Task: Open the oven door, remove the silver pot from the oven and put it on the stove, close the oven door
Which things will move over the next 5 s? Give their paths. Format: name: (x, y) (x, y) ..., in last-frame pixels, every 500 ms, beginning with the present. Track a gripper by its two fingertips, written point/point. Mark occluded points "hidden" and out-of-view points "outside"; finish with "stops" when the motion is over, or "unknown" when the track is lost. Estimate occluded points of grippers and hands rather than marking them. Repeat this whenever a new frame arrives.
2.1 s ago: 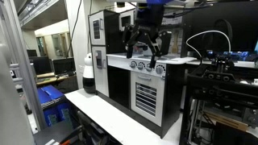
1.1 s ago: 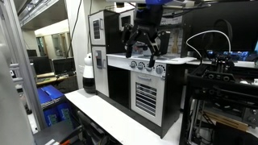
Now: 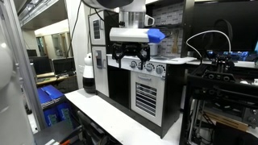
gripper: (141, 69)/(122, 68) (141, 61)/(125, 65) (137, 68)/(121, 71) (137, 68)/(121, 71) (137, 68)/(121, 71) (135, 67)/(119, 70) (128, 72)/(114, 75) (131, 70)/(120, 77) (132, 67)/(122, 76) (136, 71)/(127, 80) (139, 73)/(130, 83)

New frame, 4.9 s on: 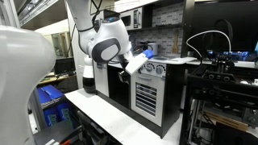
gripper: (139, 73)/(129, 83) (141, 75)/(131, 85) (142, 75)/(133, 85) (143, 72)/(134, 82) (142, 70)/(133, 81) (141, 73)/(133, 83) (142, 77)/(135, 87) (144, 77)/(137, 87) (143, 77)/(138, 88) (143, 77)/(138, 88) (140, 78)/(136, 89)

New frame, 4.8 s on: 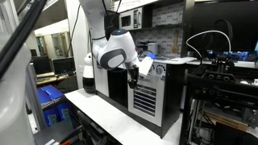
gripper: (142, 78)/(137, 89) (136, 82)/(131, 93) (129, 79)/(125, 89) (126, 69)/(123, 79) (124, 64)/(121, 73) (124, 63)/(121, 72) (124, 65)/(121, 74) (125, 66)/(121, 75) (124, 67)/(120, 75) (123, 67)/(119, 75) (127, 68)/(124, 77)

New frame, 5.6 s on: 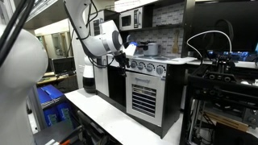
gripper: (128, 68)/(125, 76) (128, 68)/(125, 76) (127, 68)/(125, 76) (124, 69)/(121, 77) (124, 73)/(121, 81) (125, 75)/(123, 83) (127, 75)/(127, 83) (126, 76)/(127, 83) (124, 79)/(125, 85) (123, 80)/(123, 86) (126, 77)/(124, 84)

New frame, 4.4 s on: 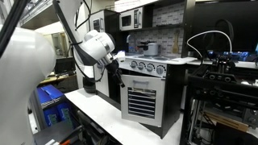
grey oven door with window: (141, 101) (141, 102) (141, 102) (141, 104) (142, 107) (143, 109) (145, 111) (146, 112) stops
gripper: (123, 80)/(123, 86) (125, 78)/(124, 84) (125, 78)/(121, 84) (125, 83)/(121, 88) (129, 87)/(124, 91) (134, 87)/(130, 90) (137, 89)/(135, 92) (140, 86)/(139, 89) (136, 72)/(132, 78) (122, 60)/(118, 68) (113, 56)/(109, 66)

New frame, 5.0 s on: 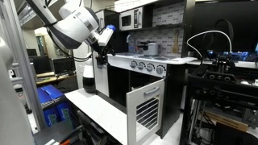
gripper: (113, 56)/(109, 66) (106, 65)/(102, 76) (110, 71)/(107, 83) (120, 78)/(120, 91) (129, 86)/(129, 98) (133, 83)/(133, 96) (139, 83)/(138, 96) (142, 82)/(140, 94) (143, 84)/(140, 95) (146, 83)/(142, 94) (149, 85)/(145, 94)

